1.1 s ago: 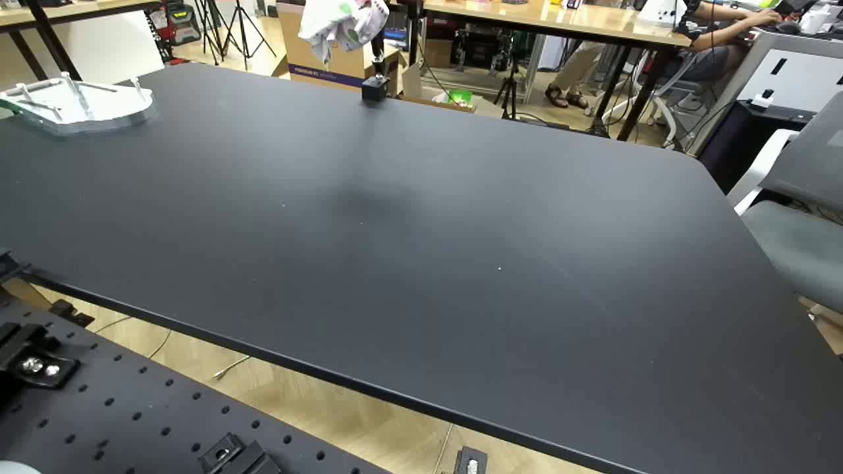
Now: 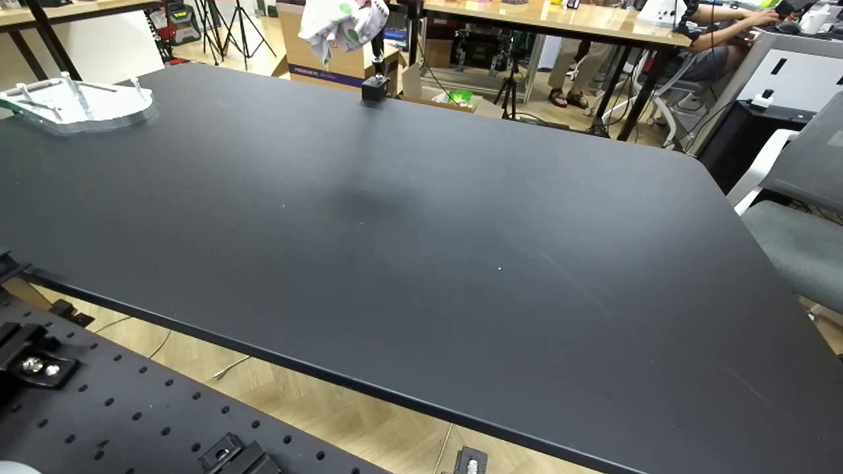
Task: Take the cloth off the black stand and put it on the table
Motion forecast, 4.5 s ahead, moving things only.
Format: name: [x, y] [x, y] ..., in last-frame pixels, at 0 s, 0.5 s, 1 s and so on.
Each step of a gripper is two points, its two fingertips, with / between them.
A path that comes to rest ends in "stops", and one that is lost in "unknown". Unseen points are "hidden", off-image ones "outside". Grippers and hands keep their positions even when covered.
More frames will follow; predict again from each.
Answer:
white floral cloth: [341, 18] [341, 18] [341, 18] [341, 19] [344, 21] [342, 22] [329, 35] [313, 62] [333, 97] [375, 154]
robot gripper: outside outside outside outside outside outside outside outside [311, 24]/[325, 22] [340, 54]/[375, 50]

